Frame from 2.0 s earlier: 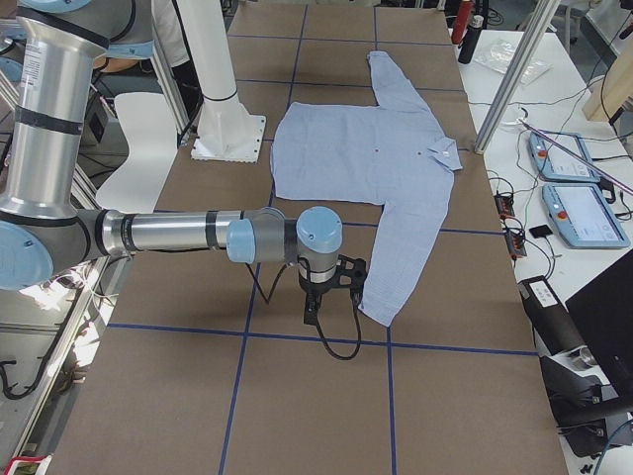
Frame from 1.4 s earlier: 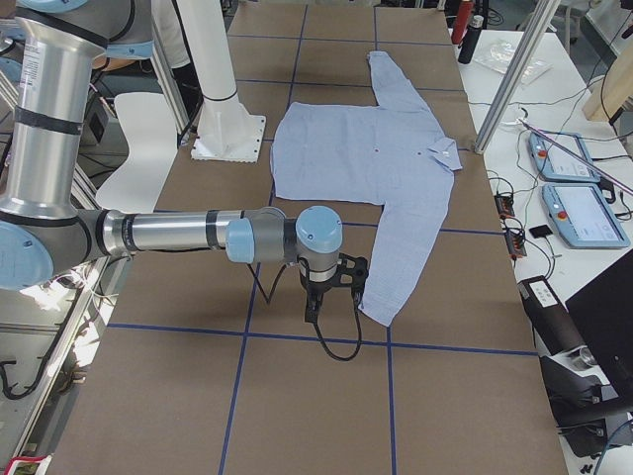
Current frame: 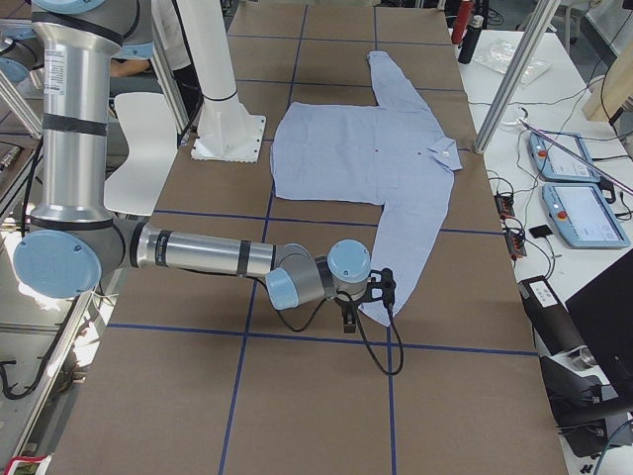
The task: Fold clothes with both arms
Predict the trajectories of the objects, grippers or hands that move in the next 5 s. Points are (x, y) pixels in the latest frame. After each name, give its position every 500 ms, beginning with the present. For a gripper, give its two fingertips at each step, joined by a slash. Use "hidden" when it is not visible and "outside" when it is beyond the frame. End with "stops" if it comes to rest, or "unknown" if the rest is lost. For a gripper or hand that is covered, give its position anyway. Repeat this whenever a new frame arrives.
robot's right gripper: (348, 290)/(349, 323) (359, 293)/(357, 323) (361, 289)/(358, 317) (364, 294)/(364, 321) (362, 291)/(362, 318) (361, 292)/(361, 315) (360, 295)/(360, 317) (360, 299)/(359, 320) (361, 303)/(360, 318) (361, 306)/(361, 314) (363, 308)/(363, 312)

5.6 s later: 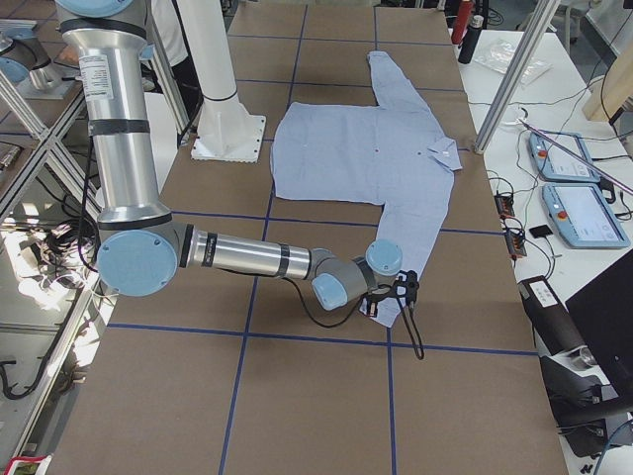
light blue shirt: (374, 170) (374, 170) (374, 170) (374, 170) (374, 170) (373, 168) (372, 164) (371, 160) (369, 155) (368, 151) (367, 150)
robot's right gripper: (370, 303)/(370, 303) (370, 304)/(369, 313) (370, 298)/(368, 319) (368, 302)/(366, 319) (366, 307)/(366, 316) (367, 307)/(367, 307) (381, 262)/(381, 262) (401, 173)/(401, 173) (395, 128)/(395, 128) (389, 118)/(389, 118) (395, 113)/(395, 113)

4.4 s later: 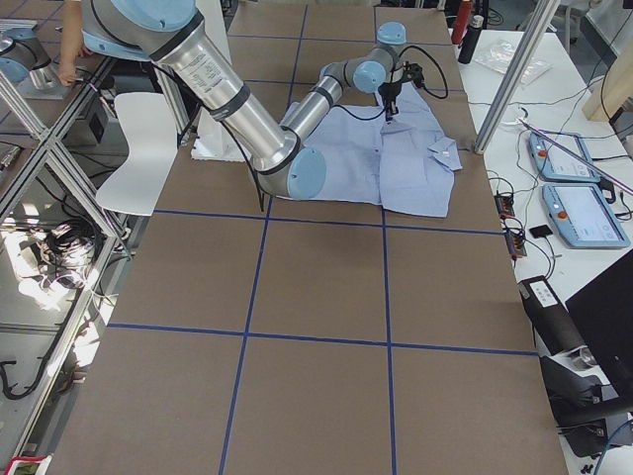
robot's left gripper: outside outside outside outside outside outside outside outside/(371, 1) (371, 17)/(373, 24) (376, 33)/(380, 41) (377, 43)/(379, 51)
robot's right gripper: (388, 119)/(388, 119) (394, 114)/(394, 114) (398, 108)/(398, 108) (395, 106)/(395, 106) (390, 108)/(390, 108) (383, 110)/(384, 112) (379, 101)/(386, 112) (381, 96)/(388, 109) (386, 116)/(392, 131) (388, 143)/(398, 161) (386, 152)/(397, 171)

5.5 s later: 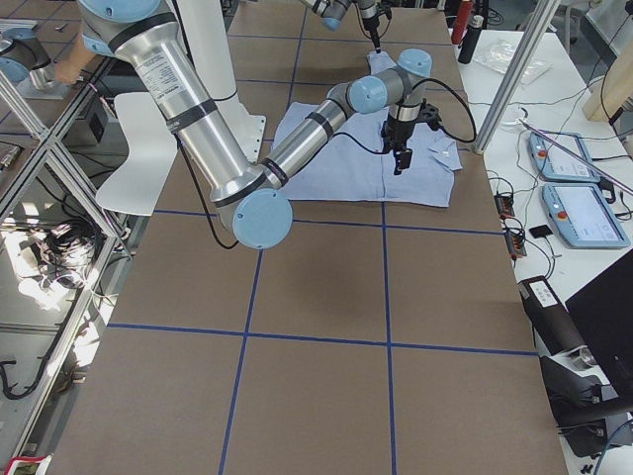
robot's left gripper: (376, 49)/(378, 54) (375, 50)/(377, 54) (374, 50)/(376, 54) (375, 50)/(376, 54) (375, 51)/(376, 54) (375, 53)/(375, 55) (375, 54)/(375, 54) (377, 51)/(377, 51) (386, 46)/(386, 46) (392, 66)/(392, 66) (400, 83)/(400, 83)
robot's right gripper: (385, 155)/(396, 175) (385, 155)/(396, 174) (384, 154)/(395, 173) (384, 154)/(395, 173) (384, 154)/(395, 173) (384, 153)/(395, 172) (385, 154)/(396, 173) (388, 152)/(398, 173) (383, 157)/(391, 179) (380, 175)/(387, 197) (378, 183)/(384, 205)

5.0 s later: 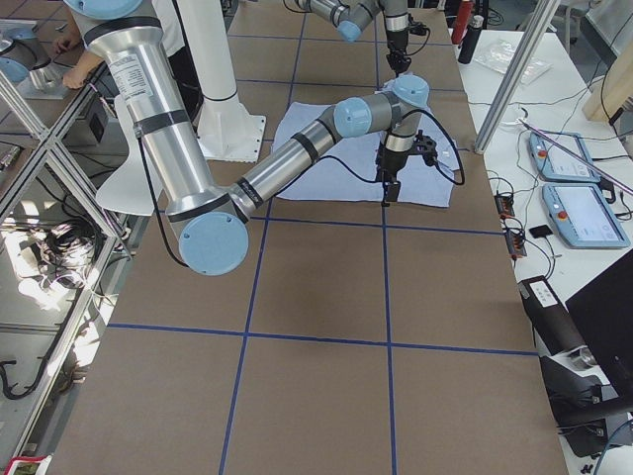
robot's left gripper: (400, 84)/(400, 84) (407, 95)/(407, 95) (404, 102)/(404, 102) (400, 110)/(400, 110) (384, 132)/(385, 132) (374, 144)/(374, 144) (367, 148)/(371, 148) (364, 137)/(373, 138) (366, 113)/(376, 112) (360, 82)/(366, 83) (356, 68)/(361, 71)
robot's right gripper: (378, 183)/(384, 205) (378, 181)/(384, 204) (378, 181)/(384, 204) (378, 181)/(384, 204) (378, 181)/(384, 204) (378, 178)/(384, 201) (378, 178)/(384, 201) (377, 175)/(382, 198) (361, 166)/(364, 190) (336, 168)/(335, 190) (303, 184)/(301, 206)

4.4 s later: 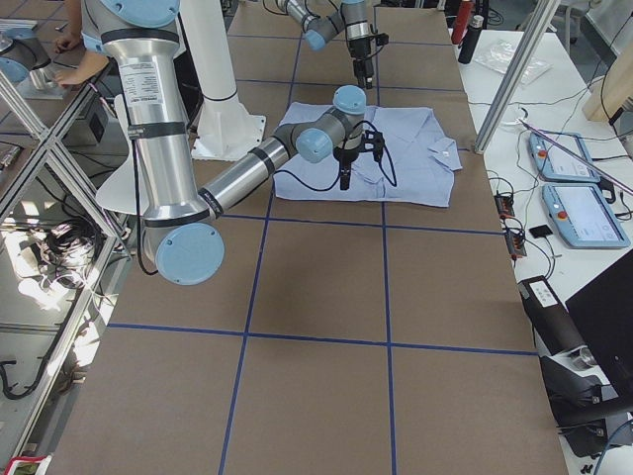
robot's left gripper: (362, 89)/(369, 90) (356, 70)/(361, 72) (354, 66)/(359, 68) (352, 64)/(357, 67) (351, 64)/(356, 66) (351, 63)/(355, 66) (350, 62)/(355, 65) stops
robot's right gripper: (344, 166)/(343, 189) (311, 181)/(309, 204) (286, 185)/(283, 206) (278, 184)/(274, 203) (280, 176)/(276, 194) (278, 179)/(273, 197) (277, 183)/(273, 200) (276, 188)/(273, 202) (276, 191)/(273, 203) (277, 192)/(274, 202) (276, 196)/(276, 196)

